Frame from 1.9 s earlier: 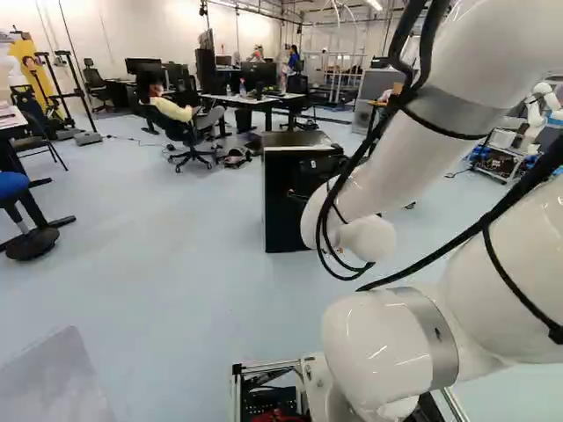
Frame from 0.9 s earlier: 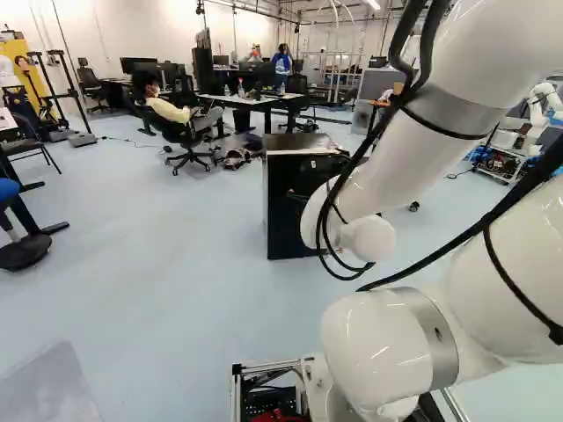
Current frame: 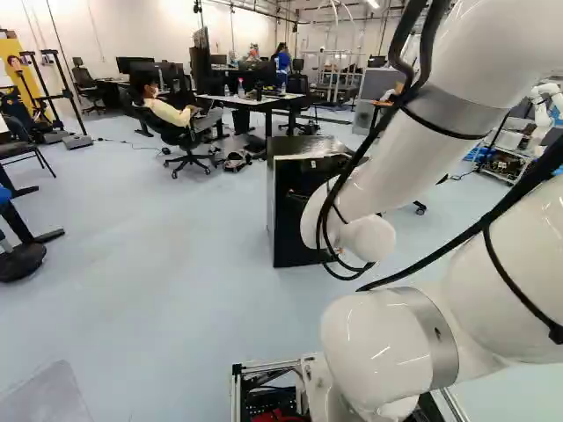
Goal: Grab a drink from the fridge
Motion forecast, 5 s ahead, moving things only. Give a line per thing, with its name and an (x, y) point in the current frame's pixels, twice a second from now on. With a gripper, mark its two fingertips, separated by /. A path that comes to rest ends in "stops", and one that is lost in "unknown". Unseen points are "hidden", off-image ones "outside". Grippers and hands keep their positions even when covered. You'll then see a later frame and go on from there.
black mini fridge door: (312, 211) (318, 215) (320, 219) (325, 222) (329, 223) stops
robot's right gripper: (291, 192)/(329, 191) (291, 192)/(329, 191) (291, 192)/(329, 191) (291, 192)/(329, 191) (291, 192)/(329, 191) (291, 192)/(329, 191) (287, 189)/(325, 188) (283, 181)/(320, 182) (279, 175)/(315, 179) (279, 175)/(314, 181) (280, 176)/(313, 184)

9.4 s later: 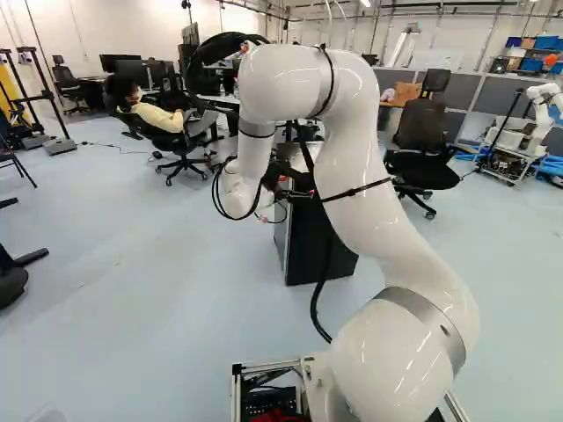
black mini fridge door: (331, 224) (331, 224) (331, 224) (331, 224) (332, 226) (334, 230) stops
robot's right gripper: (287, 178)/(313, 192) (291, 178)/(315, 192) (293, 177)/(318, 191) (296, 177)/(320, 191) (298, 180)/(324, 194) (301, 187)/(329, 200) (303, 194)/(333, 206) (297, 195)/(329, 206) (294, 193)/(325, 205) (295, 190)/(323, 203) (293, 187)/(319, 202)

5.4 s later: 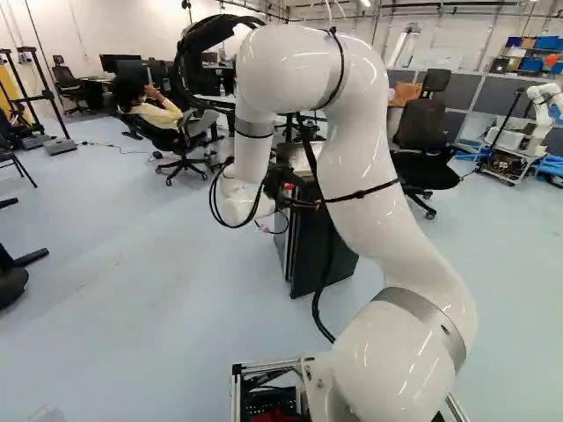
black mini fridge door: (333, 231) (333, 231) (333, 231) (334, 231) (335, 232) (337, 235) (342, 241) (351, 247) (362, 252) (376, 256) (388, 257)
robot's right gripper: (293, 187)/(319, 202) (292, 186)/(318, 201) (293, 183)/(318, 199) (300, 182)/(324, 199) (307, 183)/(330, 201) (314, 188)/(338, 207) (324, 198)/(350, 218) (341, 205)/(370, 225) (362, 212)/(393, 234) (388, 222)/(416, 249) (412, 226)/(433, 257)

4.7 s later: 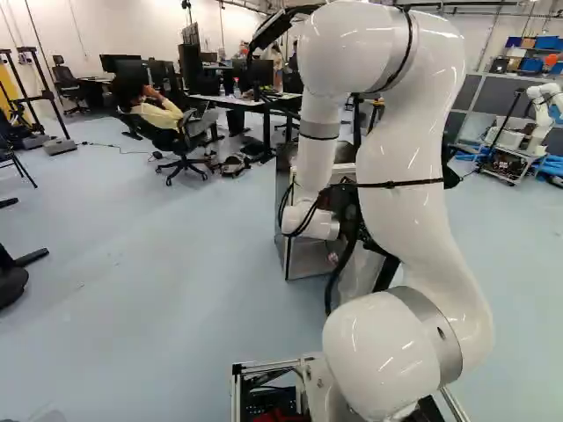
black mini fridge door: (382, 257) (393, 257) (404, 257) (411, 255) (416, 253) stops
robot's right gripper: (398, 224)/(424, 253) (419, 227)/(436, 259) (436, 230)/(443, 263) (450, 231)/(449, 263) (461, 228)/(454, 259) (466, 230)/(459, 260) (469, 232)/(471, 265) (459, 224)/(480, 257) (440, 216)/(474, 245) (412, 209)/(453, 231) (387, 201)/(428, 217)

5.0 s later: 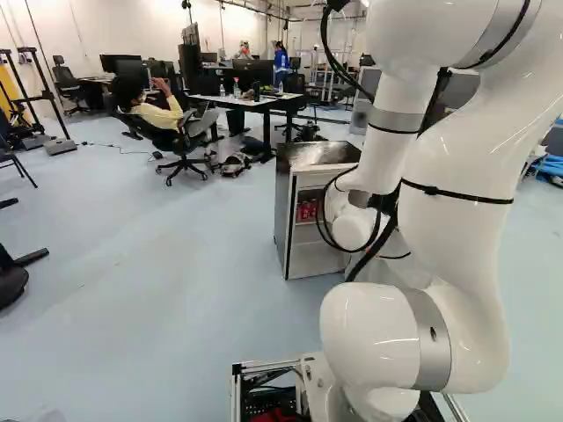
robot's right gripper: (387, 201)/(428, 217) (364, 194)/(404, 204) (344, 196)/(381, 200) (331, 205)/(364, 206) (326, 210)/(356, 209) (324, 213)/(353, 211) (320, 218)/(348, 215) (319, 224)/(346, 222) (318, 229)/(345, 227) stops

